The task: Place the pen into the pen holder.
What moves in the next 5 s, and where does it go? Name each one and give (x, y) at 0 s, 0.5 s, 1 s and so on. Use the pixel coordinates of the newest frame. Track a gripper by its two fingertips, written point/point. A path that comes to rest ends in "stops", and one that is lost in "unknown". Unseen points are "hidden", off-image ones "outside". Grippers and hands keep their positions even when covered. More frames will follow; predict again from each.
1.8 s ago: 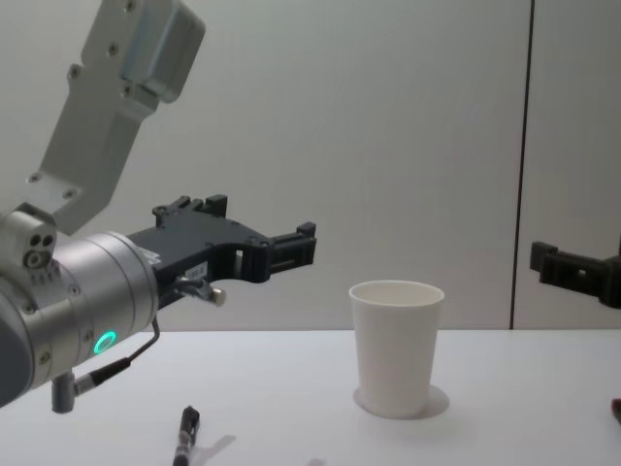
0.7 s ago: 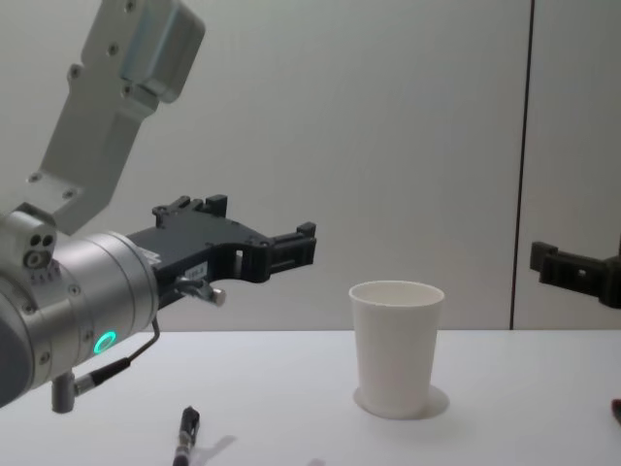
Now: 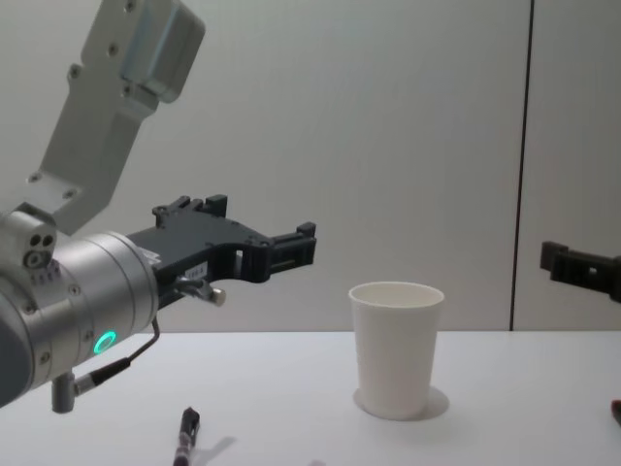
right gripper: (547, 254)/(619, 247) (558, 254)/(619, 248) (557, 269)/(619, 263) (552, 295)/(619, 289) (562, 323)/(619, 317) (588, 338)/(619, 332) (607, 352)/(619, 346) (601, 362)/(619, 356) (585, 374)/(619, 368) (576, 387)/(619, 381) (574, 396)/(619, 391)

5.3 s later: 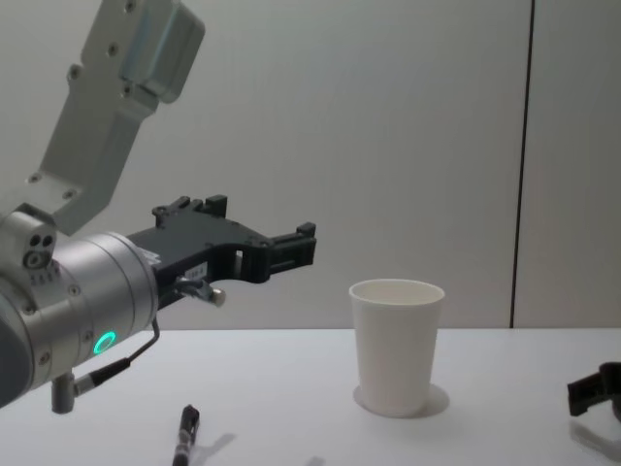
black marker with red ends: (619, 419) (619, 423) (619, 424) (619, 400) (617, 352) (608, 300) (590, 253) (557, 213) (514, 190) (471, 185) (440, 191)
right gripper: (574, 400)/(619, 394) (591, 406)/(619, 402) (602, 403)/(619, 401) (597, 375)/(615, 371) (587, 321)/(605, 317) (574, 266)/(593, 261) (556, 212)/(576, 207) (525, 166)/(546, 159) (486, 143)/(509, 136) (447, 139)/(469, 132) (418, 146)/(440, 139)

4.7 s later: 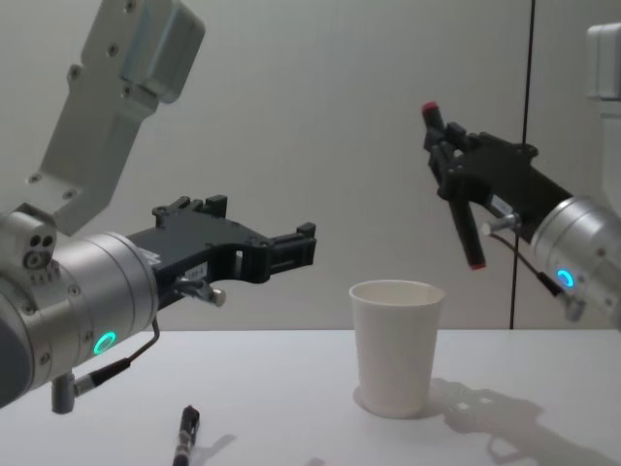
black marker with red ends: (453, 185) (431, 195) (409, 205) (389, 242) (389, 298) (393, 321) stops
right gripper: (431, 140)/(453, 132) (409, 150)/(431, 143) (388, 161)/(409, 154) (372, 174)/(395, 168) (359, 186)/(401, 177) (361, 189)/(423, 176) (387, 184)/(457, 172) (443, 186)/(514, 177) (512, 206)/(589, 197) (565, 236)/(608, 227) (601, 256)/(619, 248)

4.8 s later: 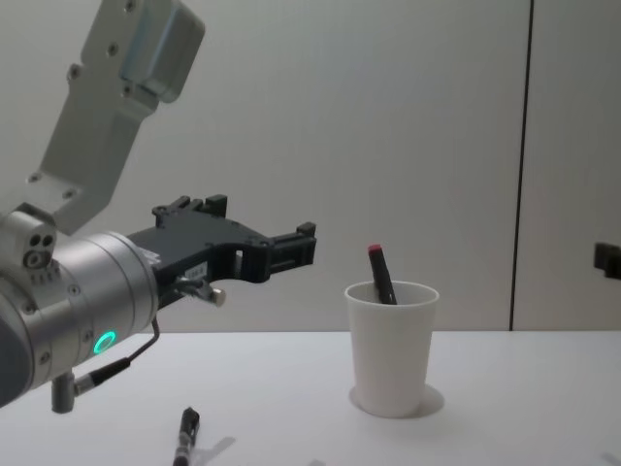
left gripper: (219, 203)/(309, 232) (219, 203)/(309, 233) (215, 210)/(304, 239) (193, 236)/(280, 266) (158, 278)/(245, 310) (135, 308)/(222, 340) (126, 330)/(213, 362) (125, 351)/(212, 383) (133, 375)/(223, 408) (137, 394)/(227, 429) (137, 407)/(227, 442)

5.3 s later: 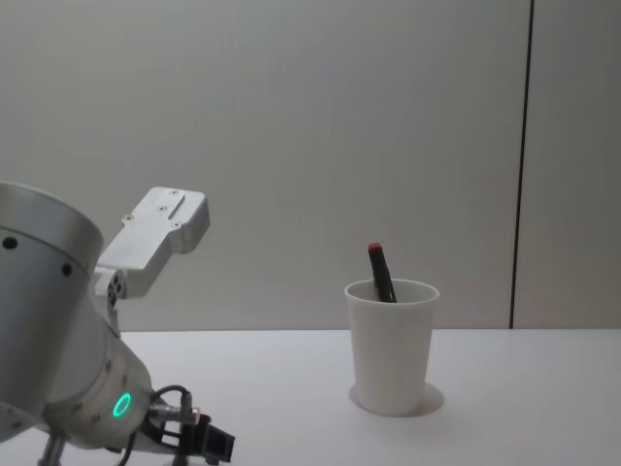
black retractable pen: (183, 448) (178, 448) (172, 449) (167, 449) (160, 423) (165, 368) (191, 301) (231, 253) (277, 217) (332, 208) (391, 211)
left gripper: (137, 414)/(227, 450) (153, 426)/(212, 449) (170, 439)/(196, 448) (176, 443)/(188, 447) (174, 418)/(186, 422) (175, 368)/(187, 371) (189, 312)/(199, 316) (217, 264)/(229, 268) (252, 227)/(267, 233) (302, 218)/(316, 226) (358, 223)/(374, 231)

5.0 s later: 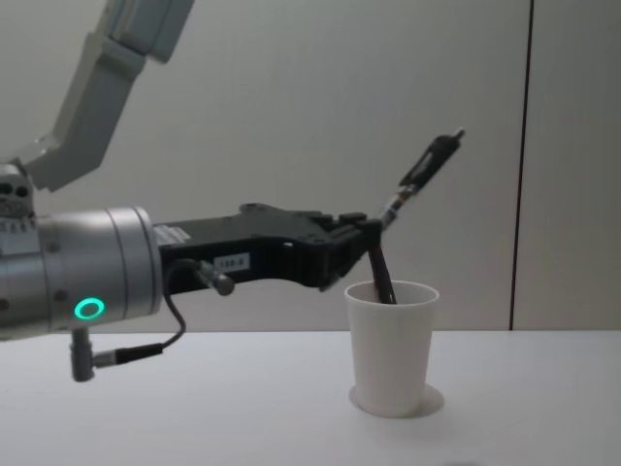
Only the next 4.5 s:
black retractable pen: (391, 211) (425, 213) (451, 216) (477, 220) (498, 223) (503, 224) stops
left gripper: (358, 223)/(374, 231) (392, 226)/(408, 234) (419, 229)/(435, 237) (444, 234)/(461, 242) (465, 238)/(482, 246) (470, 239)/(488, 246) stops

